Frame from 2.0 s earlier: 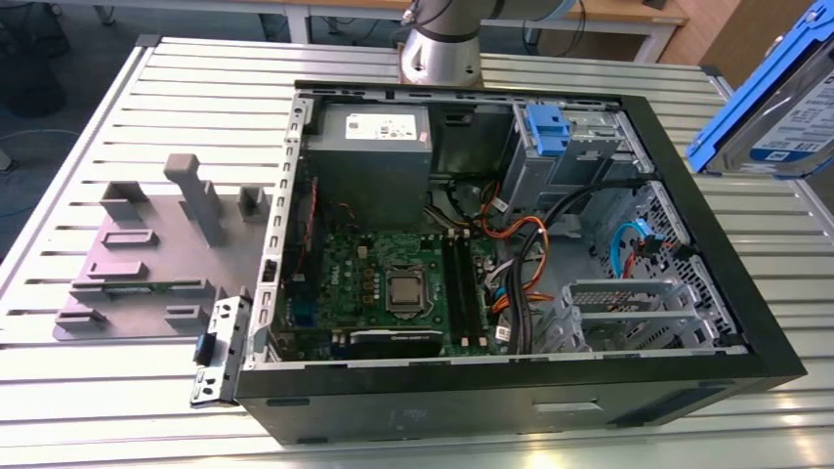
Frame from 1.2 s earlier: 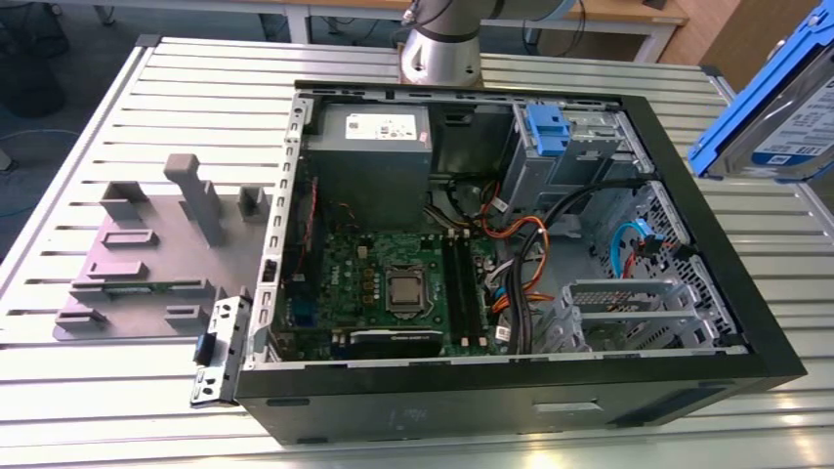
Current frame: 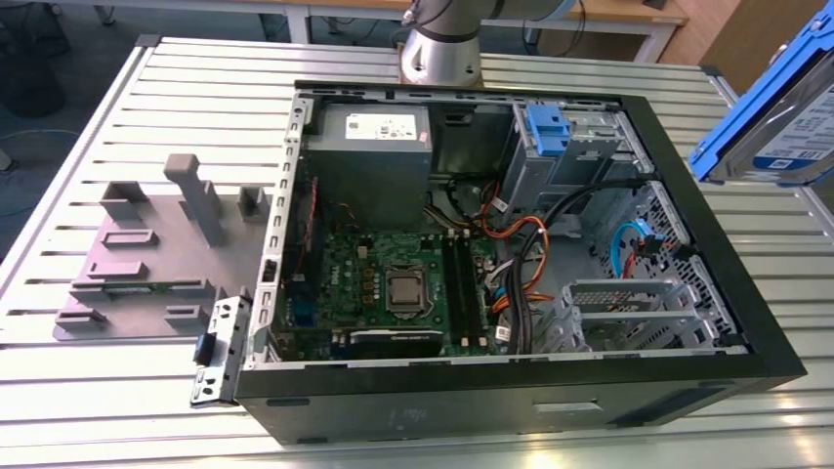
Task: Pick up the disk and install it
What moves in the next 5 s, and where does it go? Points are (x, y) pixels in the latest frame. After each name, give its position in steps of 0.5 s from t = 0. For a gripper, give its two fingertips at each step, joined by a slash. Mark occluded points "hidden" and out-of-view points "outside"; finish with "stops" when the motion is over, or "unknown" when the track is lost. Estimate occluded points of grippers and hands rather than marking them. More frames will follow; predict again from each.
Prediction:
hard disk in blue caddy: (811, 96) (811, 98) (812, 100) (813, 102) (814, 104) (814, 106) (815, 107) (816, 109) stops
gripper: (820, 34)/outside (821, 36)/outside (823, 38)/outside (824, 40)/outside (824, 41)/outside (825, 43)/outside (826, 44)/outside (827, 46)/outside stops

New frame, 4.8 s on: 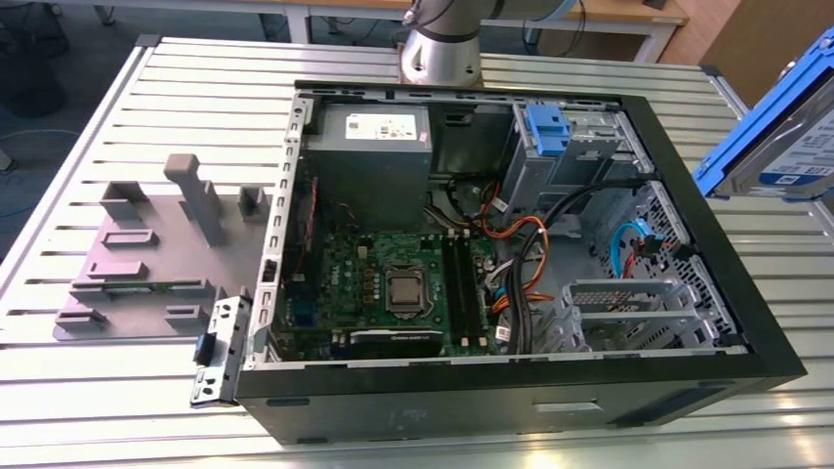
hard disk in blue caddy: (818, 113) (819, 116) (820, 118) (821, 119) (822, 121) (822, 123) (823, 125) (824, 127) (825, 129) stops
gripper: (830, 50)/outside (831, 52)/outside (832, 54)/outside (832, 56)/outside (832, 57)/outside outside outside outside outside stops

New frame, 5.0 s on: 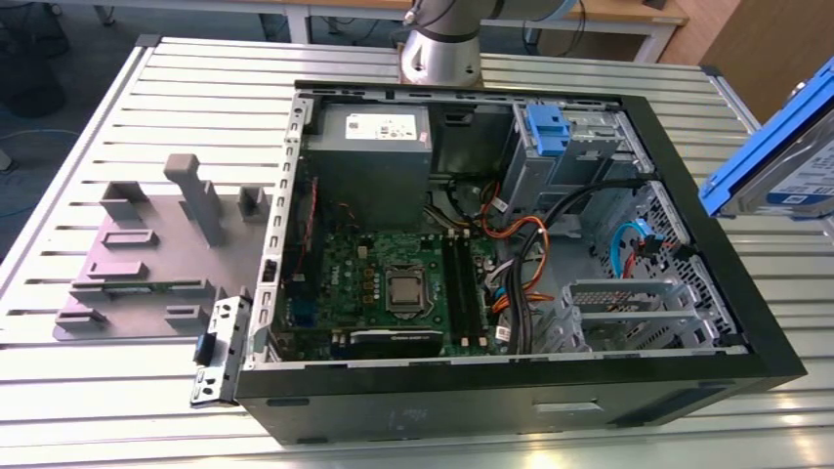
hard disk in blue caddy: (827, 135) (826, 132) (826, 132) (828, 138) (831, 147) (832, 159) (832, 169) (832, 177) (832, 182) (832, 187) (832, 192)

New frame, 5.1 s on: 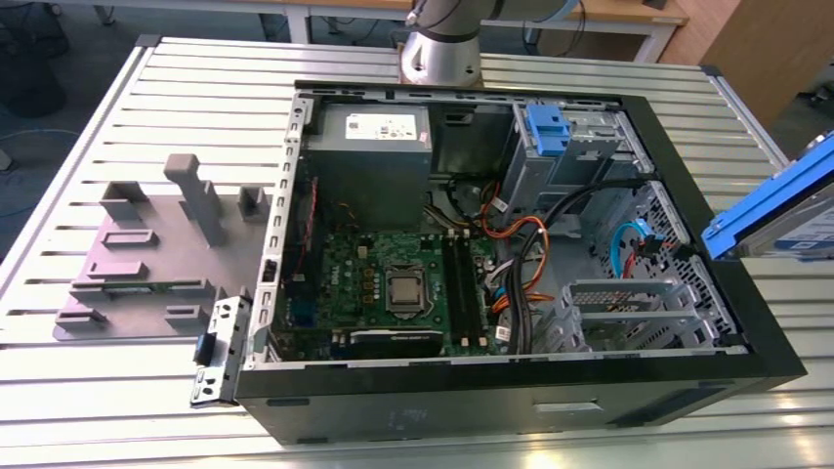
hard disk in blue caddy: (832, 193) (832, 199) (829, 205) (825, 211) (818, 213) (812, 215) (805, 217) (799, 219) (795, 221) (791, 222) (787, 224)
gripper: outside outside outside outside outside (832, 148)/outside (824, 151)/outside (817, 154)/outside (810, 157)/outside (805, 160)/(832, 198) (801, 162)/(829, 201)

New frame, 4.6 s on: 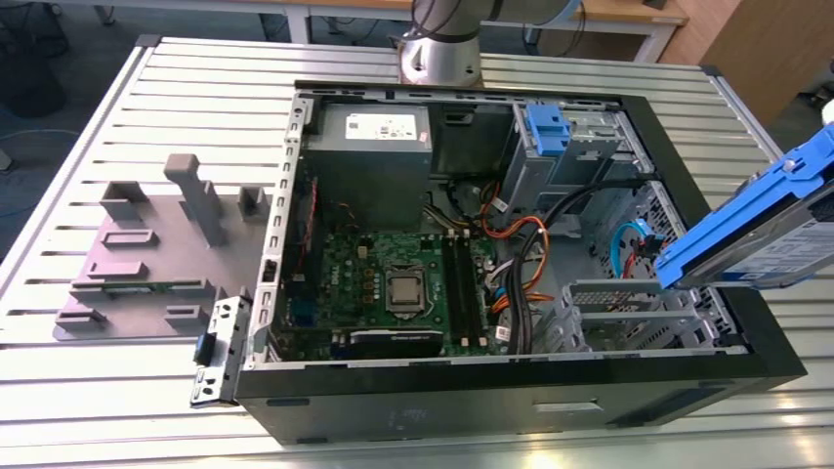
hard disk in blue caddy: (790, 223) (786, 224) (783, 226) (779, 227) (775, 228) (771, 229) (768, 229) (762, 228) (759, 227) (756, 228) (750, 233)
gripper: (804, 160)/(832, 199) (800, 163)/(828, 201) (795, 166)/(822, 204) (790, 168)/(817, 207) (788, 170)/(814, 209) (786, 171)/(812, 209) (778, 172)/(803, 210) (772, 172)/(796, 211) (768, 172)/(791, 210) (766, 172)/(788, 211) (756, 183)/(777, 221)

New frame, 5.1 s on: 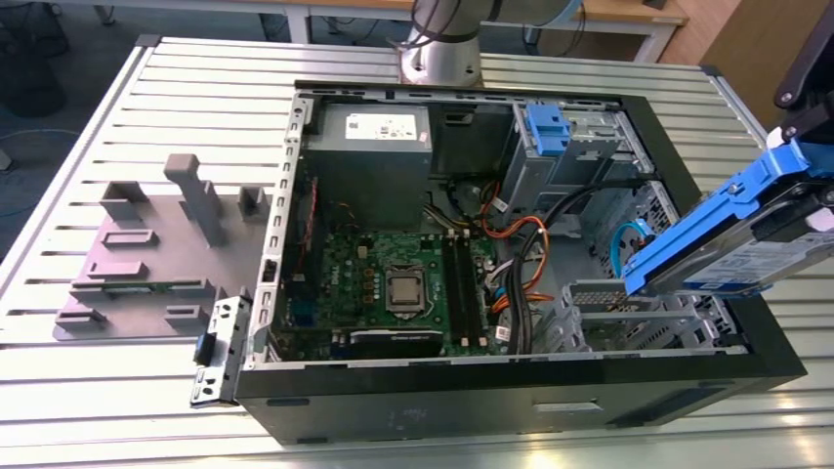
hard disk in blue caddy: (749, 234) (744, 236) (738, 236) (733, 233) (727, 230) (723, 227) (719, 224) (715, 220) (711, 219) (707, 222) (704, 225)
gripper: (755, 184)/(776, 221) (750, 185)/(771, 223) (744, 187)/(764, 225) (736, 188)/(757, 224) (731, 186)/(751, 221) (725, 180)/(744, 215) (719, 176)/(738, 210) (715, 173)/(733, 207) (712, 173)/(729, 205) (708, 173)/(726, 205) (705, 176)/(722, 208)

